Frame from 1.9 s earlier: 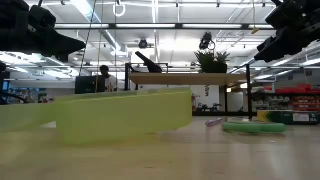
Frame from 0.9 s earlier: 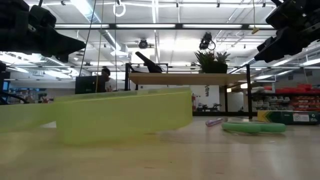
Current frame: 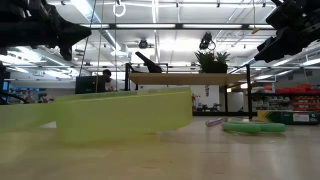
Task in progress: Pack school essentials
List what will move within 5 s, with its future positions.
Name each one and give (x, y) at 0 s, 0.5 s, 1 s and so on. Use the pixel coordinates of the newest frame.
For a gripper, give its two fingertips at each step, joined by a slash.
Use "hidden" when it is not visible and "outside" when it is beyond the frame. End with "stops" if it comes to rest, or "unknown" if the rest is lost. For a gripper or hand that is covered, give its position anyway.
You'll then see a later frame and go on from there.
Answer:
translucent yellow-green pencil case: (106, 115) (106, 115) (106, 115) (106, 115) (106, 115) (106, 115) (106, 115) (106, 115) (106, 115) (101, 115) (95, 116)
robot's left gripper: (91, 33)/(91, 31) (93, 29)/(93, 27) (98, 28)/(98, 25) (114, 36)/(113, 32) (131, 47)/(131, 42) (139, 59)/(139, 53) (154, 72)/(153, 65) (172, 85)/(173, 80) (170, 100)/(172, 96) (159, 106)/(161, 103) (146, 107)/(146, 105)
robot's right gripper: (258, 59)/(255, 60) (258, 59)/(255, 60) (252, 50)/(249, 52) (240, 34)/(238, 36) (237, 44)/(236, 46) (233, 46)/(232, 48) (232, 42)/(231, 45) (232, 43)/(231, 46) (234, 48)/(233, 50) stops

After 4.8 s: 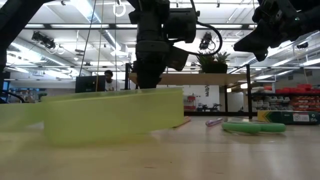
robot's left gripper: (149, 107)/(150, 105) (154, 107)/(155, 105) (170, 103)/(155, 106) (191, 101)/(179, 106) (193, 106)/(190, 111) (184, 113)/(192, 112) (168, 115)/(177, 116) (175, 106)/(185, 107) (178, 109)/(187, 111) (174, 116)/(184, 119) (169, 117)/(178, 119)
robot's right gripper: (234, 48)/(233, 50) (233, 48)/(233, 50) (233, 47)/(232, 49) (233, 48)/(233, 50) (233, 47)/(232, 50) (232, 46)/(232, 49) (231, 42)/(230, 44) stops

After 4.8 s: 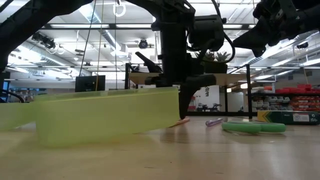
orange pencil with eraser cap: (176, 121) (175, 121) (175, 121) (174, 121) (168, 120) (165, 120) (164, 120) hidden hidden hidden hidden
robot's left gripper: (173, 116)/(183, 119) (168, 118)/(175, 120) (169, 126)/(175, 128) (174, 125)/(175, 125) (184, 91)/(184, 91) (178, 99)/(179, 100) (162, 117)/(164, 119) (173, 93)/(173, 93) (155, 91)/(156, 91) (149, 106)/(157, 106) (146, 118)/(152, 120)

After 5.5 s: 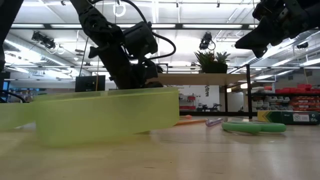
orange pencil with eraser cap: (163, 120) (164, 120) (166, 120) (166, 120) (166, 120) (166, 120) (166, 120) (166, 120) (166, 120) (167, 119) (168, 115)
robot's left gripper: (147, 123)/(147, 123) (147, 117)/(148, 117) (155, 91)/(156, 91) (158, 99)/(163, 99) (166, 111)/(172, 112) (167, 120)/(172, 121) (164, 125)/(165, 125) (165, 120)/(166, 120) (166, 119)/(167, 119) stops

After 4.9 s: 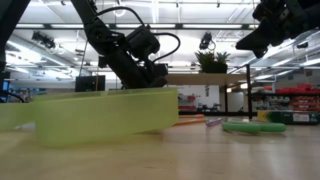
orange pencil with eraser cap: (168, 118) (170, 99) (170, 86) (171, 79) (169, 68) (169, 64) (168, 63) (168, 62) (162, 66) (156, 61) (137, 72)
robot's left gripper: (168, 117)/(168, 117) (168, 102)/(168, 102) (169, 85)/(170, 85) (168, 80)/(168, 79) (165, 67)/(165, 66) (165, 64)/(165, 64) (165, 63)/(165, 63) (162, 63)/(162, 62) (153, 66)/(153, 65) (143, 62)/(142, 62) (122, 71)/(120, 71)

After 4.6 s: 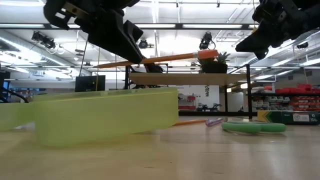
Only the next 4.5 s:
translucent yellow-green pencil case: (90, 116) (90, 116) (90, 116) (92, 116) (97, 116) stops
orange pencil with eraser cap: (155, 60) (133, 75) (115, 84) (119, 85) (118, 93) (106, 113) (94, 129) stops
robot's left gripper: (141, 62)/(140, 62) (116, 74)/(114, 74) (100, 83)/(99, 82) (103, 83)/(101, 83) (104, 90)/(101, 91) (108, 97)/(96, 99) (126, 73)/(119, 72) (168, 76)/(170, 74) (188, 104)/(195, 103) (186, 122)/(194, 124)

